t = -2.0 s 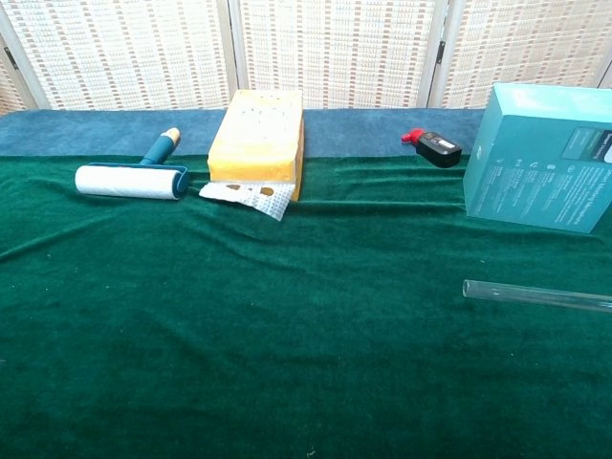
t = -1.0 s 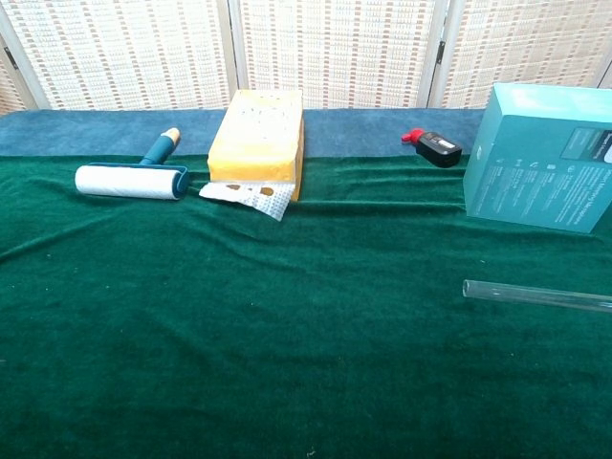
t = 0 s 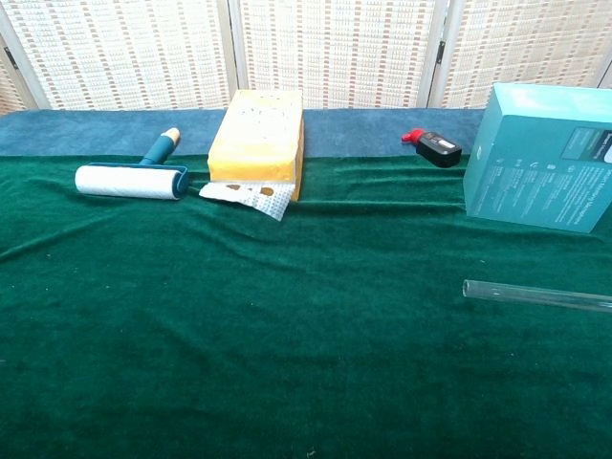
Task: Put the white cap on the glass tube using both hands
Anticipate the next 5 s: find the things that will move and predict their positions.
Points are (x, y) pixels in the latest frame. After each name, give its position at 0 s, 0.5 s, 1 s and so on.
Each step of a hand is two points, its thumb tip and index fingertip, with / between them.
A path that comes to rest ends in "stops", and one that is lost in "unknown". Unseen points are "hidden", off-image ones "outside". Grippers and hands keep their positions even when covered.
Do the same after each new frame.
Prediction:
white cap: hidden hidden (4, 245) (12, 242) (14, 255) (13, 260) (13, 261) (13, 259) (12, 256) (19, 207) (40, 136)
clear glass tube: (543, 296) (543, 296) (543, 296) (543, 296) (543, 296) (543, 296) (543, 295) (542, 294) (541, 294) (484, 262) (393, 217)
left robot hand: outside outside (0, 243)/(5, 230) (1, 241)/(15, 227) (4, 255)/(19, 241) (3, 260)/(17, 246) (3, 261)/(18, 246) (3, 259)/(17, 245) (1, 256)/(16, 242) (5, 207)/(19, 191) (23, 136)/(37, 120)
right robot hand: outside outside outside outside (562, 306)/(547, 273) (538, 306)/(524, 276) (545, 305)/(533, 283) (553, 305)/(543, 286) (554, 306)/(544, 287) (495, 276)/(487, 255) (403, 232)/(396, 210)

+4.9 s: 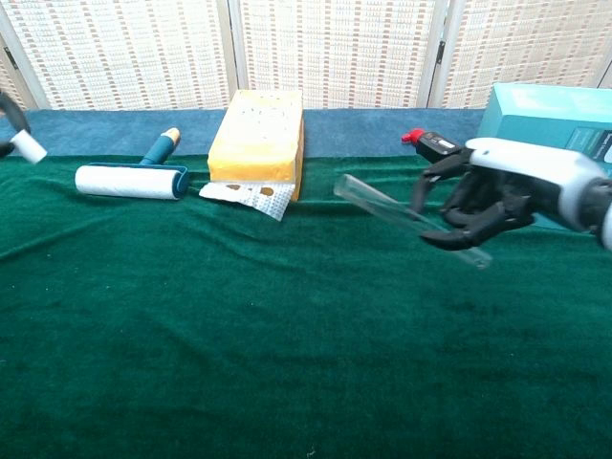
white cap: (29, 146) (84, 97) (140, 87) (162, 103) (169, 113) (169, 114) (171, 119) (177, 123) (178, 124) (190, 183) (250, 263)
clear glass tube: (412, 221) (318, 203) (276, 198) (263, 199) (253, 198) (251, 196) (249, 195) (243, 193) (241, 195) (281, 210) (335, 260)
left robot hand: (11, 146)/(26, 130) (67, 97)/(81, 80) (122, 87)/(137, 69) (145, 104)/(160, 85) (153, 114)/(168, 95) (153, 114)/(168, 95) (156, 119)/(171, 99) (163, 125)/(178, 106) (165, 126)/(181, 108) (141, 159)/(173, 54) (80, 171)/(109, 67)
right robot hand: (423, 236)/(414, 213) (323, 216)/(321, 196) (283, 213)/(283, 195) (270, 215)/(271, 197) (259, 215)/(261, 197) (257, 211)/(259, 194) (255, 210)/(257, 193) (250, 209)/(251, 191) (246, 208)/(248, 191) (284, 220)/(283, 202) (334, 269)/(330, 251)

